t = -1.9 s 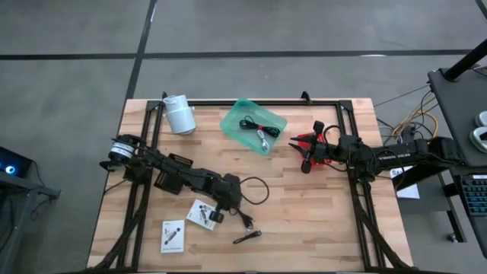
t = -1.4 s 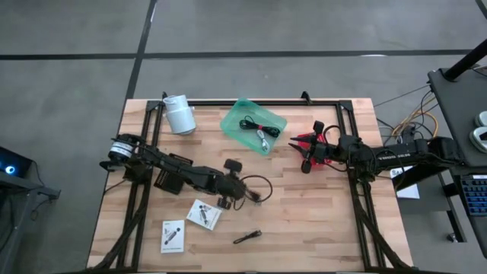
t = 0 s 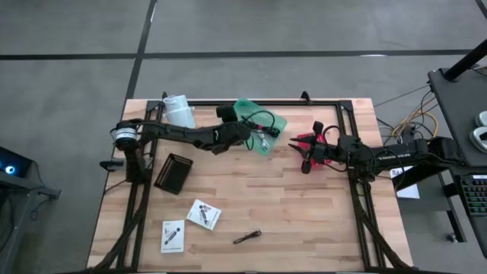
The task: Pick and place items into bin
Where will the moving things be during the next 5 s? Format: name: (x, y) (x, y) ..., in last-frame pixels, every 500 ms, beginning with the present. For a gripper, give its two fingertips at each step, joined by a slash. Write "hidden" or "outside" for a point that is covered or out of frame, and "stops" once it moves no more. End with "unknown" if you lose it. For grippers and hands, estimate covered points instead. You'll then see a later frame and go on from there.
black bundled cable: (247, 237) (247, 237) (247, 237) (247, 237) (247, 237) (247, 237) (247, 237) (247, 237) (246, 236) (256, 222) (257, 157)
robot's left gripper: (234, 112)/(236, 115) (241, 122)/(243, 131) (247, 167)/(249, 177) (248, 202)/(252, 212) (246, 226)/(250, 235) (241, 236)/(245, 244) (238, 234)/(242, 242) (235, 234)/(239, 241) (236, 243)/(236, 243) (246, 222)/(246, 222) (252, 155)/(252, 155)

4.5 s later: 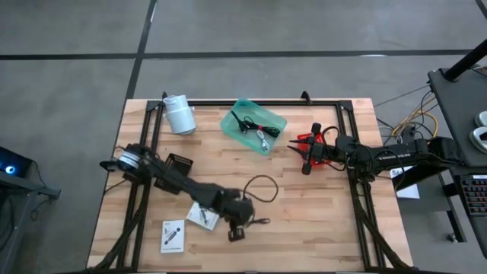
black bundled cable: (256, 222) (257, 157) (250, 115) (252, 120) stops
robot's left gripper: (246, 222)/(246, 222) (252, 155)/(252, 155) (241, 114)/(241, 115) (238, 121)/(239, 128) (229, 153)/(230, 159) (229, 172)/(230, 179) (226, 176)/(229, 181) (223, 192)/(227, 198) (220, 201)/(224, 207) (220, 205)/(223, 212) (221, 206)/(222, 213)

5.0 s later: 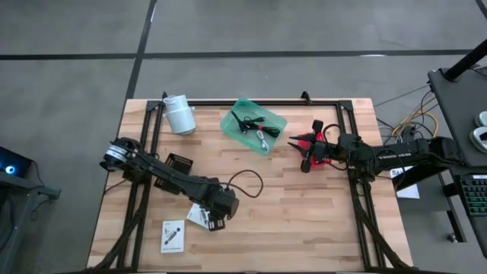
white product box: (204, 215) (204, 215) (204, 215) (204, 215) (204, 215) (204, 214) (205, 215) (205, 214) (211, 212) (209, 200) (192, 183)
robot's left gripper: (221, 206)/(222, 213) (223, 207)/(224, 214) (221, 211)/(222, 218) (207, 207)/(208, 214) (210, 206)/(210, 212) (210, 201)/(209, 206) (212, 204)/(211, 209) (211, 206)/(211, 209) (214, 205)/(214, 205) (218, 195)/(218, 196) (196, 173)/(196, 173)

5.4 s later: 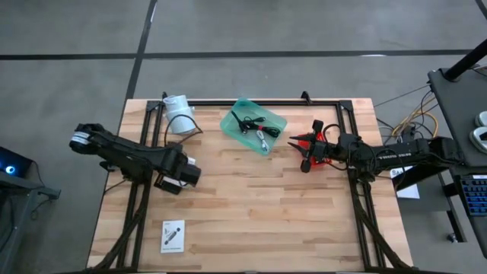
robot's left gripper: (174, 166)/(174, 166) (166, 166)/(166, 166) (169, 169)/(169, 169) (165, 169)/(171, 171) (179, 181)/(186, 183) (188, 218)/(195, 220) (165, 236)/(173, 237) (160, 230)/(167, 231) (162, 234)/(169, 236) (159, 236)/(167, 238) (158, 235)/(166, 237)

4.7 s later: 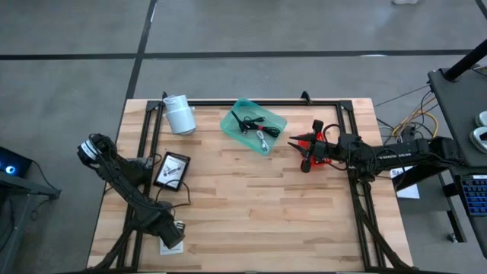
white product box: (171, 237) (174, 241) (177, 245) (191, 226) (203, 196) (198, 180) (184, 173) (174, 168) (172, 168) stops
robot's left gripper: (158, 235)/(165, 237) (161, 238)/(168, 240) (167, 243)/(167, 243) (192, 221)/(192, 221) (206, 187)/(206, 187) (191, 169)/(191, 169) (173, 165)/(173, 165) (171, 163)/(171, 163) (173, 157)/(173, 157) (171, 153)/(171, 153) (165, 154)/(165, 154)

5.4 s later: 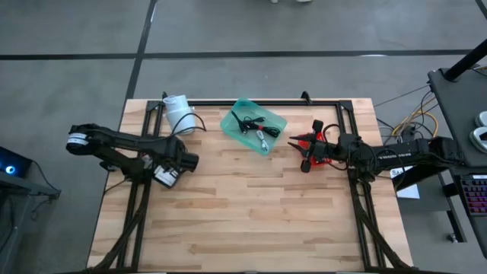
robot's left gripper: (162, 155)/(167, 160) (214, 143)/(219, 152) (221, 158)/(222, 163) (199, 158)/(199, 158) (192, 158)/(192, 158) stops
robot's right gripper: (287, 141)/(288, 138) (287, 141)/(288, 138) (287, 142)/(288, 138) (287, 142)/(288, 138) (288, 143)/(289, 141) (303, 159)/(303, 159) stops

